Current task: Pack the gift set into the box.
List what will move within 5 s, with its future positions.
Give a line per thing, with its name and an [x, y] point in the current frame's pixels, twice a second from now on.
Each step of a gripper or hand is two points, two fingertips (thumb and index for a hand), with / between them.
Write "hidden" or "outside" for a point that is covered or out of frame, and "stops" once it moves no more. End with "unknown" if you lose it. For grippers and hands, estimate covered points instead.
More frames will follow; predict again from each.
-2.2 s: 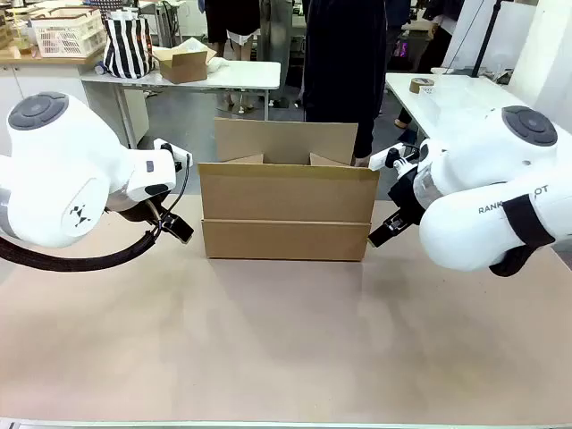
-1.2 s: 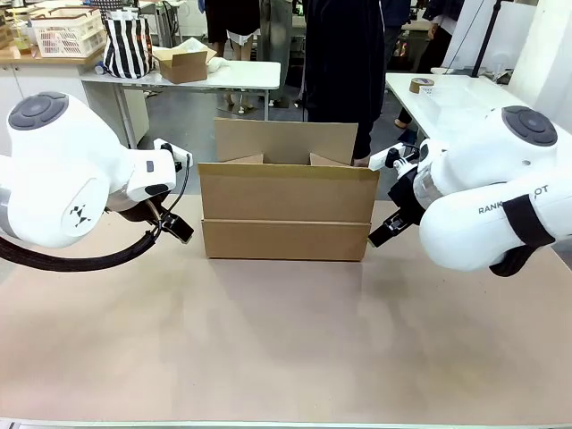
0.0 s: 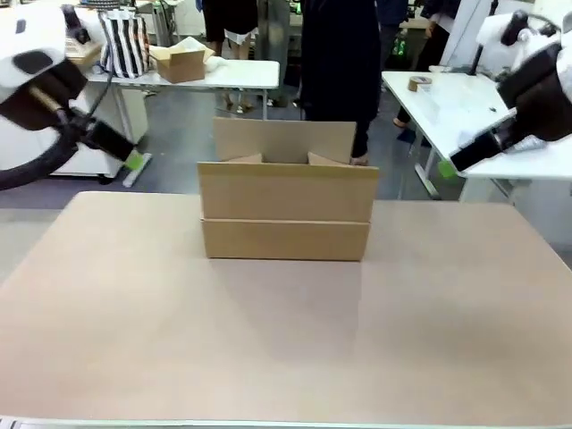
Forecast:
small white box: [476, 139] [476, 139] [476, 139] [476, 139] [476, 139] [472, 138] [461, 101] [455, 69] [451, 77] [444, 97] [438, 105]
hand on the left: outside outside outside outside [449, 122]/[445, 128] [480, 133]/[476, 143] [455, 96]/[457, 109] [447, 64]/[451, 80] [458, 75]/[456, 87] [458, 95]/[454, 102] [451, 101]/[449, 108]
robot's left gripper: [139, 168]/[100, 146] [160, 182]/[134, 160] [87, 141]/[113, 147] [64, 133]/[91, 149] [61, 133]/[90, 148] [73, 120]/[92, 138] [181, 53]/[151, 79] [244, 107]/[198, 107] [245, 103]/[200, 103] [273, 140]/[230, 139] [294, 162]/[254, 157]
robot's right gripper: [481, 151]/[443, 170] [453, 166]/[423, 175] [489, 154]/[507, 115] [500, 156]/[527, 104] [509, 155]/[537, 102] stops

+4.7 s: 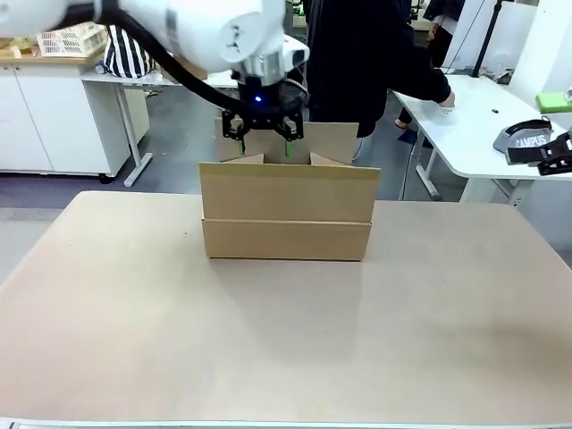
brown cardboard box: [287, 195] [287, 195] [287, 195] [287, 195] [287, 195] [287, 195] [279, 195] [274, 195] stops
gray CAMPUS pencil case: [523, 138] [523, 138] [523, 138] [523, 138] [507, 137] [475, 122] [478, 61] [473, 66] [460, 94] [455, 102] [453, 103]
hand on the left: [453, 101]/[450, 107] [450, 101]/[449, 108] [453, 98]/[452, 105] [497, 111]/[495, 122] [498, 130]/[495, 144] [461, 120]/[457, 131] [458, 67]/[464, 81] [465, 69]/[464, 81] [474, 86]/[474, 95] [472, 98]/[474, 104] [472, 99]/[475, 106]
hand on the right: outside outside outside outside [433, 82]/[429, 88] [431, 84]/[419, 89] [422, 88]/[415, 95] outside outside outside outside
robot's left gripper: [288, 154]/[246, 152] [289, 167]/[249, 159] [271, 177]/[235, 164] [268, 184]/[233, 170] [264, 190]/[230, 176] [263, 197]/[231, 183] [247, 195]/[215, 178] [234, 187]/[201, 168] [232, 168]/[196, 150] [212, 153]/[172, 139] [204, 157]/[162, 151]

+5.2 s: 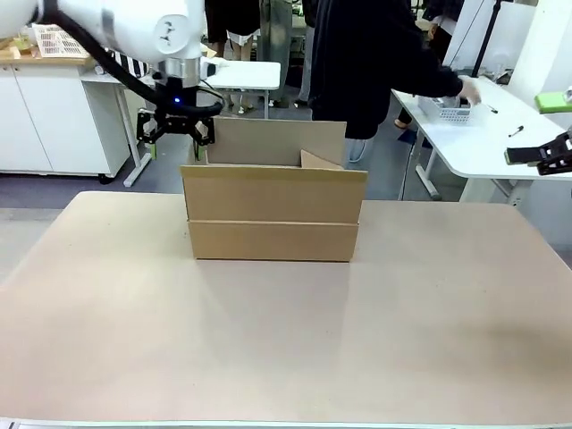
hand on the left: [476, 94]/[478, 103] [502, 124]/[509, 130] [497, 124]/[502, 129] [483, 116]/[486, 122] [469, 108]/[470, 114] [460, 98]/[458, 106] [466, 88]/[461, 96] outside [478, 91]/[488, 91] outside outside
robot's left gripper: [198, 160]/[156, 158] [190, 166]/[150, 171] [186, 171]/[151, 182] stops
robot's right gripper: [507, 156]/[535, 104] [507, 156]/[535, 104] [507, 156]/[535, 104] [507, 156]/[535, 104] [404, 77]/[383, 36] [342, 75]/[305, 46] [342, 75]/[305, 46] [333, 87]/[293, 65] [329, 138]/[287, 128] [308, 158]/[267, 161] [316, 164]/[277, 168]

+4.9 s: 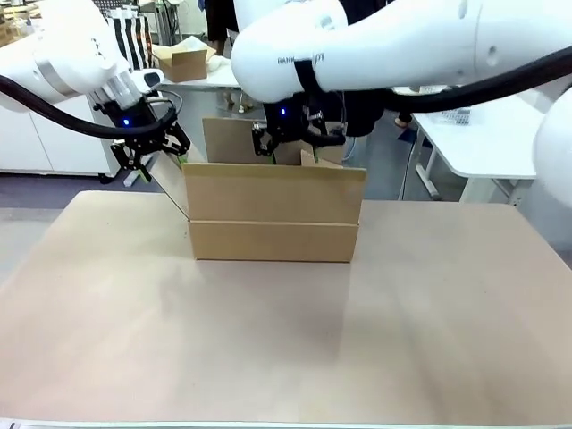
gray CAMPUS pencil case: [453, 103] [453, 103] hidden hidden [453, 103] [453, 103] [453, 103] [450, 101] [422, 95] [399, 97] [380, 104]
white plastic basket: [446, 109] [446, 109] hidden hidden [446, 109] [446, 109] [446, 109] [444, 107] [419, 102] [396, 103] [375, 107]
hand on the left: outside outside outside outside outside outside [470, 106]/[466, 116] [459, 107]/[455, 117] [427, 101]/[423, 110] [391, 100]/[387, 108] [352, 102]/[348, 110]
hand on the right: outside outside outside outside outside outside [436, 84]/[442, 86] outside [391, 83]/[399, 81] [391, 85]/[398, 85] [390, 88]/[397, 90]
robot's right gripper: [314, 160]/[274, 165] [323, 170]/[286, 173] [330, 178]/[295, 183] [337, 176]/[303, 182] [357, 158]/[321, 163] [379, 151]/[340, 157] [393, 155]/[352, 156] [403, 170]/[364, 166] [396, 191]/[367, 177] [397, 196]/[371, 179] [397, 196]/[371, 180]

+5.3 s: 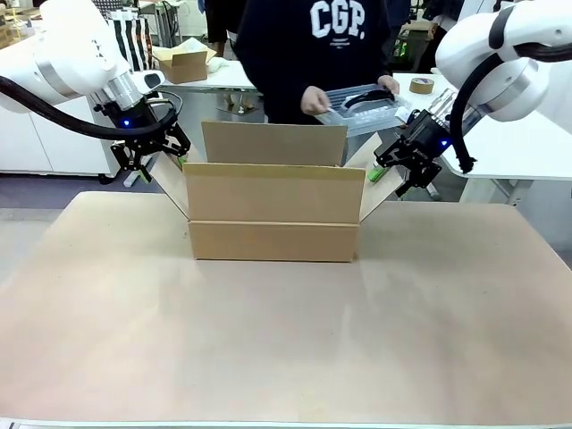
gray CAMPUS pencil case: [368, 108] [328, 99] [293, 68] [284, 105] [282, 148] hidden hidden hidden hidden hidden hidden
white plastic basket: [362, 110] [325, 101] [284, 73] [277, 107] [278, 147] hidden hidden hidden hidden hidden hidden
hand on the left: [329, 103]/[325, 112] [277, 89]/[272, 98] [225, 51]/[215, 59] [218, 84]/[206, 88] [220, 133]/[209, 134] [223, 173]/[212, 177] [225, 185]/[214, 189] [227, 172]/[217, 179] outside outside outside
hand on the right: [390, 89]/[396, 94] [366, 85]/[375, 89] [353, 53]/[361, 60] [345, 89]/[353, 95] [339, 140]/[348, 144] [333, 175]/[342, 180] [329, 186]/[339, 191] [329, 171]/[341, 177] outside outside outside

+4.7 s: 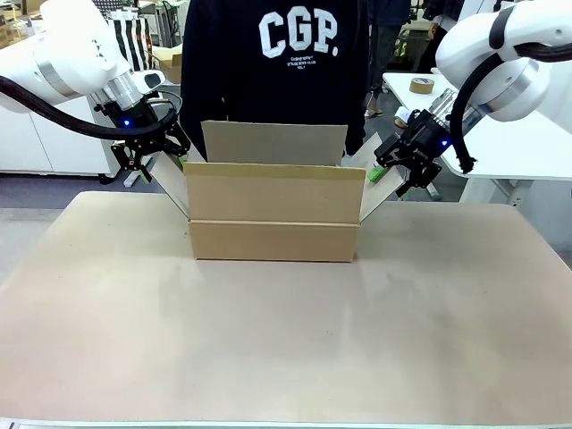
hand on the left: outside outside outside outside outside outside [193, 146]/[183, 159] [263, 122]/[261, 133] [271, 134]/[277, 154] [245, 179]/[247, 198] [217, 165]/[207, 180]
hand on the right: outside outside outside outside [367, 182]/[366, 190] [368, 187]/[365, 197] [365, 150]/[372, 172] [344, 116]/[362, 136] [324, 136]/[356, 141] [306, 140]/[318, 164] [300, 146]/[315, 171]
robot's left gripper: [187, 171]/[151, 181] [187, 171]/[151, 181] [187, 166]/[151, 175] [133, 103]/[95, 122] [44, 89]/[50, 124] [53, 93]/[57, 126] stops
robot's right gripper: [397, 196]/[371, 180] [397, 196]/[371, 180] [399, 193]/[372, 177] [459, 146]/[444, 114] [534, 175]/[555, 123] [527, 173]/[547, 121] stops

